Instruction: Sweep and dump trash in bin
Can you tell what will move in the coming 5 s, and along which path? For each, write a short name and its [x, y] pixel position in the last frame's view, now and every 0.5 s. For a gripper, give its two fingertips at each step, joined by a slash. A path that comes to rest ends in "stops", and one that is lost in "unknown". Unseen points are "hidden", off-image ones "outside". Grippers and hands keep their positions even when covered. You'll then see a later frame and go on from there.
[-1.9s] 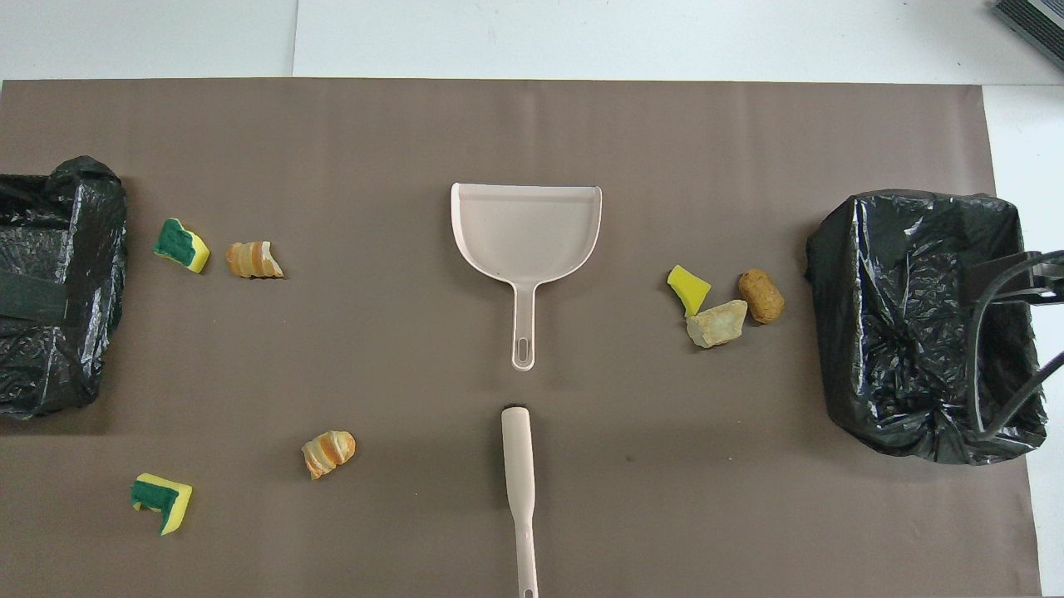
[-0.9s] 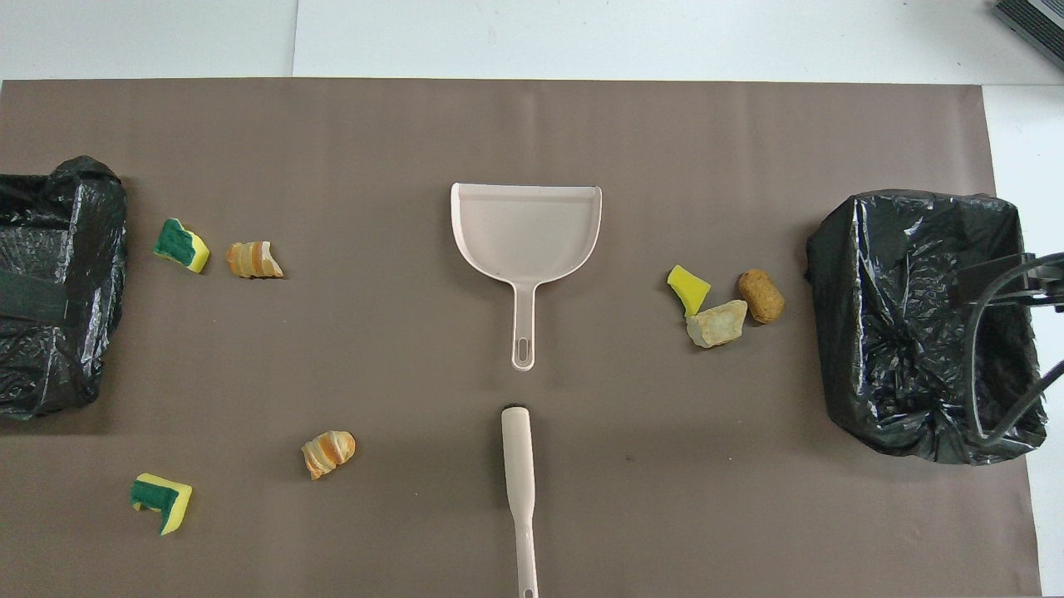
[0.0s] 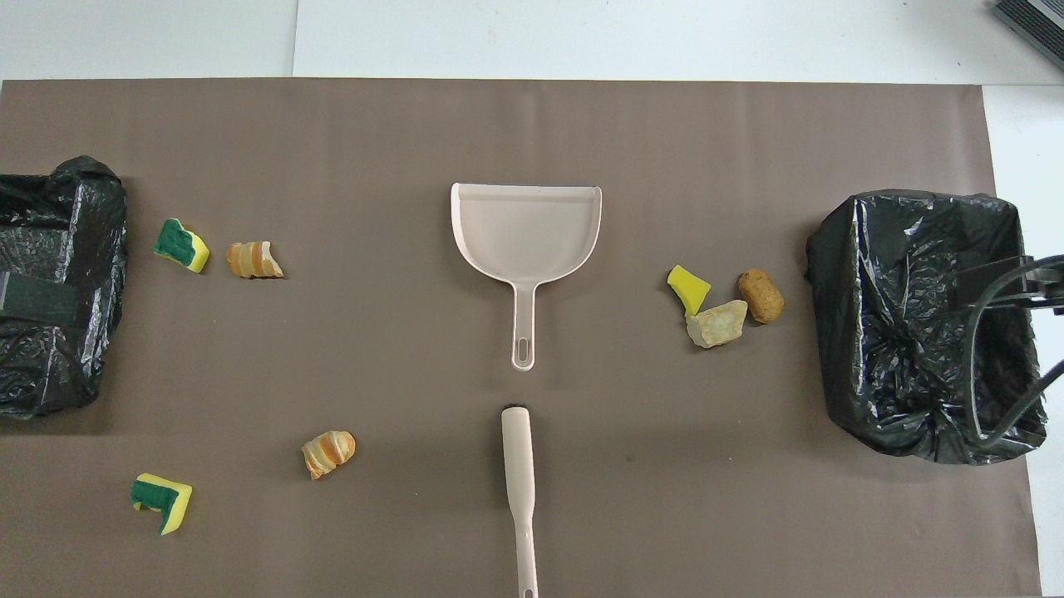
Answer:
beige hand brush: [520, 502] [520, 502] [520, 502] [520, 502] [520, 502] [520, 502] [516, 499] [495, 484] [393, 470] [269, 485] [192, 517]
robot's left gripper: [74, 315]/outside [101, 336]/outside [309, 371]/[216, 365] [467, 460]/[385, 451] [549, 536]/[479, 527] [557, 551]/[492, 542] [550, 566]/[498, 559] [524, 546]/[506, 544] [416, 509]/[396, 514] [293, 524]/[273, 536] [223, 545]/[203, 559]
robot's right gripper: [1055, 301]/[956, 299] [1056, 301]/[957, 299] [1056, 301]/[957, 299] [1057, 302]/[958, 300] [1062, 305]/[965, 302] [1062, 306]/[965, 302] [1029, 305]/[933, 308] [1024, 312]/[929, 315] [964, 320]/[869, 318] [738, 303]/[658, 293] [610, 301]/[543, 290]

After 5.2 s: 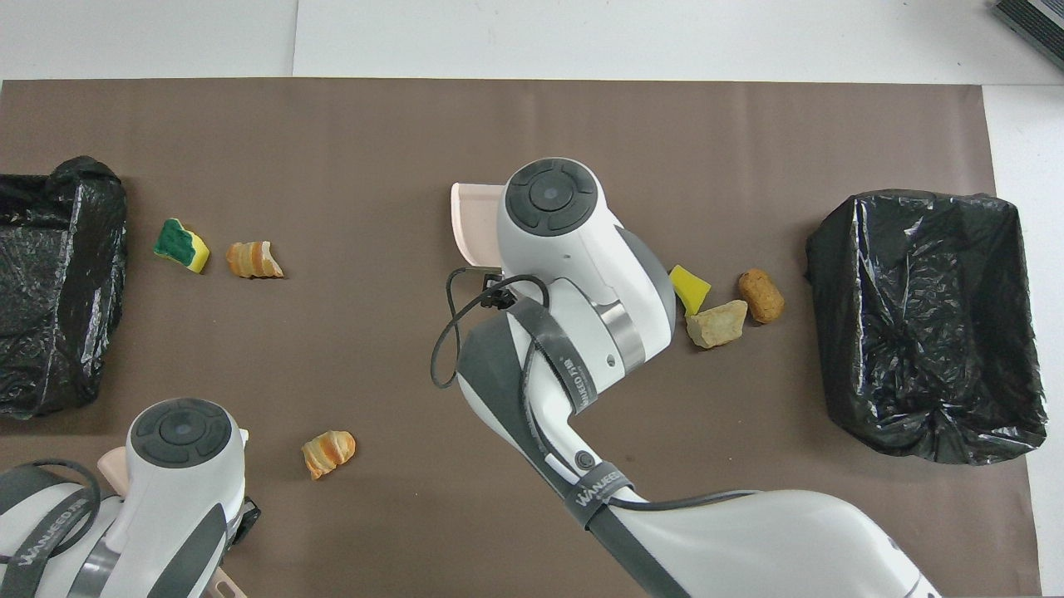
beige dustpan: [525, 252] [525, 252] [526, 252] [533, 246] [562, 243] [601, 286] [582, 325] [563, 350] stops
beige hand brush: [171, 528] [153, 553] [160, 512] [206, 402] [247, 337] [190, 290] [143, 273] [170, 275] [245, 286] [280, 304] [304, 354]
green and yellow sponge piece: [181, 244] [181, 244] [181, 244] [181, 244] [181, 244] [181, 244] [184, 245] [184, 244] hidden [311, 279] hidden
green and yellow sponge piece: hidden hidden hidden hidden hidden [254, 284] [254, 284] [262, 287] [288, 299] [315, 316] [320, 333]
striped croissant piece: [254, 259] [254, 259] [254, 259] [254, 259] [255, 258] [259, 251] [259, 251] [274, 253] [320, 260] [356, 266] [356, 266]
robot's left gripper: [210, 561]/[190, 575] [192, 593]/outside [207, 540]/[189, 553] [245, 427]/[227, 437] [276, 375]/[257, 380] [192, 334]/[170, 333] [129, 314]/[108, 310] [149, 311]/[128, 307] [243, 326]/[224, 321] [275, 345]/[255, 342] [300, 401]/[279, 396]
robot's right gripper: [572, 317]/[507, 310] [556, 323]/[494, 325] [546, 334]/[501, 333] [537, 330]/[515, 329] [614, 336]/[591, 341] [703, 357]/[687, 373] [706, 343]/[701, 364] [673, 353]/[670, 375] [667, 362]/[663, 383] stops

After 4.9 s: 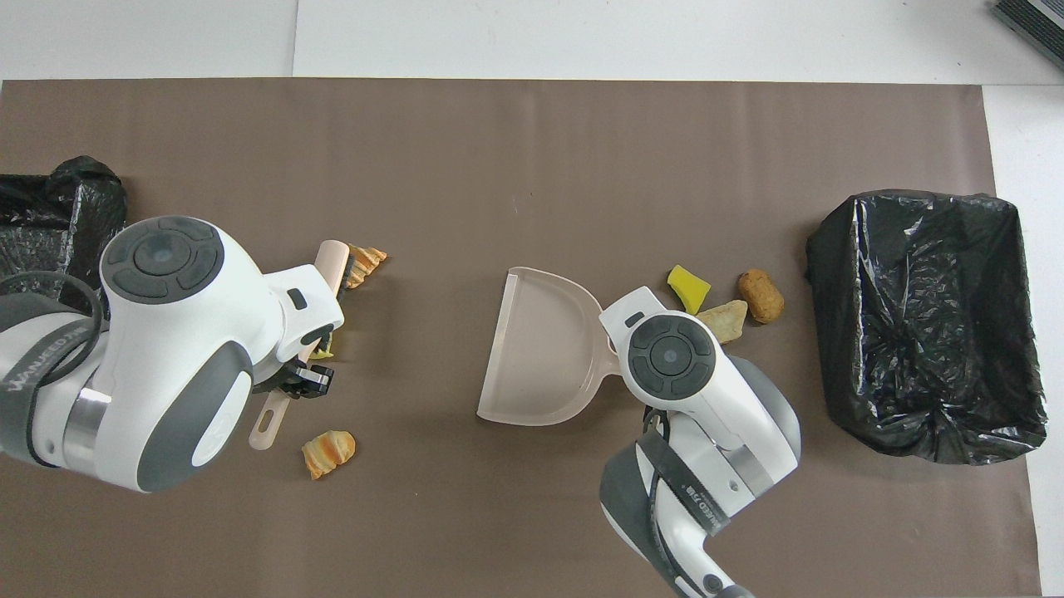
beige hand brush: [301, 341] [309, 406] [287, 471] [266, 507] [249, 425] [230, 349] [208, 348] [248, 375] [354, 377] [466, 403] [488, 371]
green and yellow sponge piece: hidden hidden [301, 359] [301, 358] [299, 342] [299, 330] [298, 327] [302, 327] [393, 331] [510, 357] [535, 330]
green and yellow sponge piece: [316, 339] [336, 326] [355, 383] [351, 407] [363, 353] [371, 339] [371, 339] [373, 340] [421, 356] [539, 383] [562, 375]
striped croissant piece: [329, 453] [329, 453] [329, 453] [325, 449] [304, 380] [308, 372] [308, 372] [311, 372] [379, 379] hidden [520, 392]
robot's left gripper: [295, 388]/[275, 383] [290, 449]/[274, 438] [244, 514]/[234, 498] [221, 547]/[213, 530] [209, 465]/[200, 451] [191, 392]/[178, 379] [185, 395]/[165, 392] [260, 416]/[240, 417] [360, 419]/[341, 418] [472, 449]/[455, 446] [496, 416]/[478, 414]

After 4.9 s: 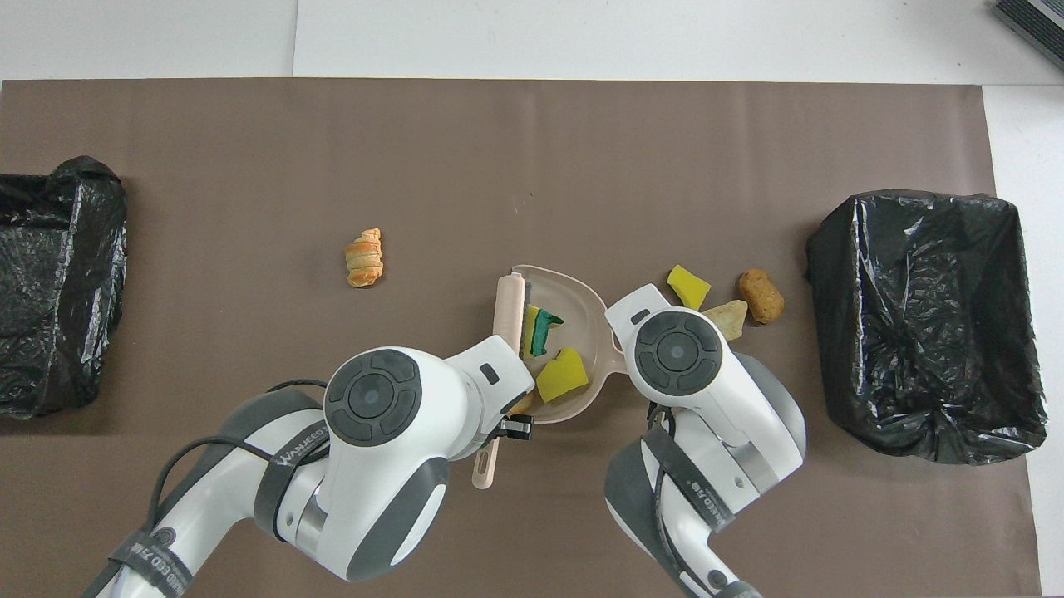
beige dustpan: [559, 347] [559, 347] [559, 347] [559, 347] [559, 347] [559, 347] [559, 347] [559, 347] [563, 344] [631, 295] [723, 259]
beige hand brush: [499, 377] [446, 350] [338, 296] [292, 267] [360, 285] [465, 346] [488, 377] [448, 373] [426, 383] [452, 432] [489, 489]
green and yellow sponge piece: [540, 331] [517, 327] [517, 327] [517, 327] [520, 328] [538, 335] [561, 343] [562, 344] [565, 342] [633, 294] [723, 258]
green and yellow sponge piece: [562, 375] [562, 375] [562, 375] [562, 375] [562, 375] [563, 376] [570, 380] [570, 380] [572, 377] [637, 333] [725, 300]
striped croissant piece: [364, 257] [364, 257] [364, 257] [364, 257] [406, 276] [510, 327] [551, 333] [554, 334] [557, 331] [620, 283] [706, 245]
striped croissant piece: [520, 394] [517, 385] [517, 385] [517, 385] [517, 385] [519, 386] [528, 392] [529, 391] [530, 387] [591, 340] [675, 305]
robot's left gripper: [503, 423]/[485, 421] [452, 396]/[433, 395] [338, 342]/[319, 340] [263, 306]/[246, 301] [351, 326]/[336, 319] [463, 396]/[447, 388] [489, 423]/[472, 417] [446, 414]/[428, 410] [430, 426]/[410, 425] [453, 474]/[433, 473] [503, 549]/[484, 551]
robot's right gripper: [668, 359]/[664, 380] [668, 359]/[664, 380] [668, 359]/[664, 380] [668, 359]/[664, 380] [669, 359]/[665, 379] [670, 359]/[665, 379] [670, 359]/[665, 379] [670, 359]/[665, 379] [671, 357]/[667, 378] [725, 317]/[718, 338] [853, 283]/[846, 306]

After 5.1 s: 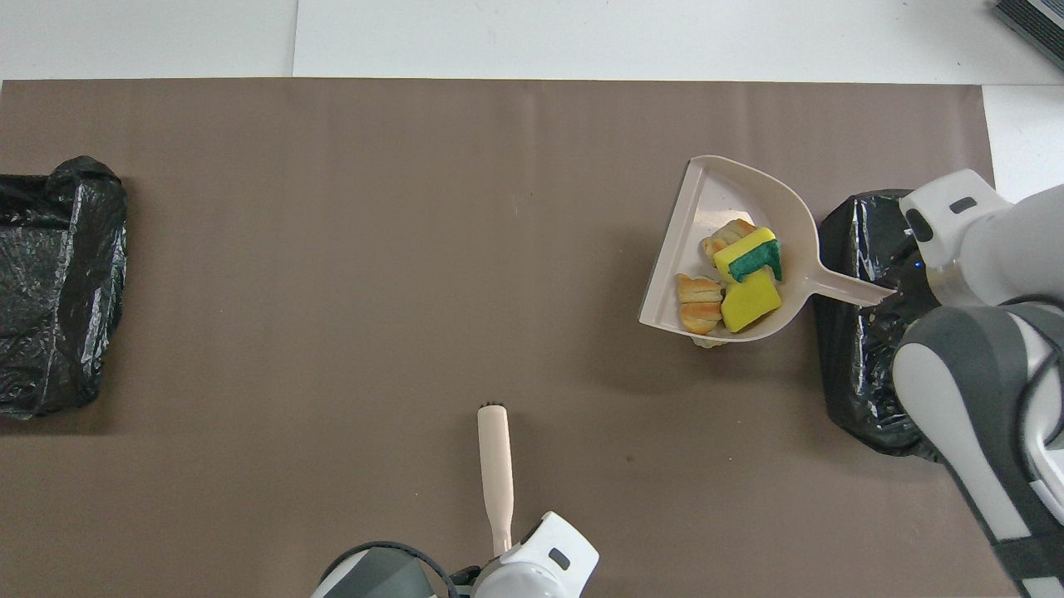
beige dustpan: [750, 257] [839, 271] [959, 294] [1017, 314] [1058, 332] [1037, 320] [1034, 314] [1052, 315] [1057, 282] [928, 220] [734, 213]
beige hand brush: [499, 503] [505, 522] stops
green and yellow sponge piece: [748, 256] [834, 273] [965, 299] [1020, 317] [1045, 334] [989, 319] [896, 323] [886, 322] [886, 322] [886, 322] hidden
green and yellow sponge piece: [750, 299] [834, 319] [960, 346] [1021, 363] [1061, 380] [1037, 349] [985, 343] [947, 339] [947, 339] [948, 339] hidden
striped croissant piece: [730, 243] [811, 258] [935, 281] [995, 297] [1028, 315] [962, 308] [906, 295] [901, 294] [901, 294] [901, 294] hidden
striped croissant piece: [700, 304] [781, 321] [907, 344] [968, 365] [1011, 384] [990, 372] [913, 369] [895, 372] [894, 372] [894, 372] hidden
robot's left gripper: [515, 565]/[495, 567] [523, 579]/[505, 581] [525, 581]/[507, 583] [540, 569]/[488, 571] [523, 501]/[454, 502] [413, 395]/[335, 391] [298, 352]/[206, 343] [230, 342]/[130, 334] [165, 311]/[64, 305] [118, 311]/[16, 306] [88, 316]/outside
robot's right gripper: [877, 287]/[870, 310] [965, 306]/[960, 330] outside outside outside outside outside outside outside [1058, 312]/[1032, 332] [785, 330]/[758, 338]

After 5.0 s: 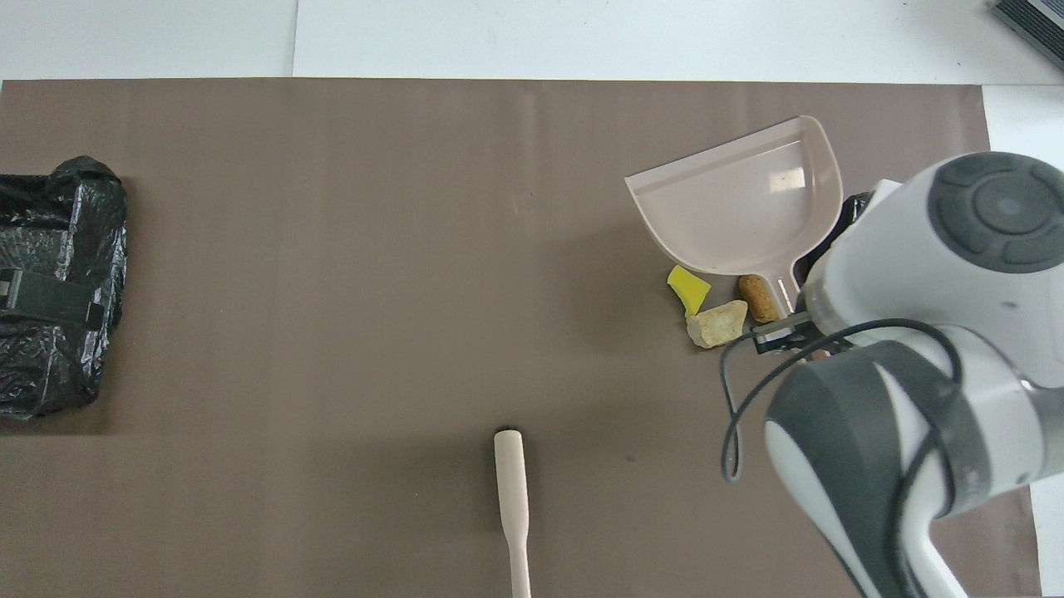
beige dustpan: [747, 211] [585, 234] [487, 256] [488, 261] stops
beige hand brush: [514, 522] [514, 522] [514, 522] [514, 522] [514, 522] [514, 522] [514, 522] [514, 522] [514, 522] [546, 513] [640, 478]
robot's left gripper: [88, 316]/outside [85, 315]/outside [84, 314]/outside [84, 315]/outside [80, 315]/outside [106, 295]/outside [270, 261]/[182, 252] [426, 279]/[354, 269] [505, 316]/[441, 307] [517, 323]/[457, 314] [497, 317]/[465, 311]
robot's right gripper: [802, 331]/[775, 339] [600, 337]/[576, 338] [503, 350]/[481, 350] [513, 353]/[473, 354] [568, 358]/[501, 364] [613, 472]/[536, 486] [591, 569]/[520, 585] [556, 585]/[490, 592] [541, 594]/[488, 596] outside [661, 575]/[640, 575]

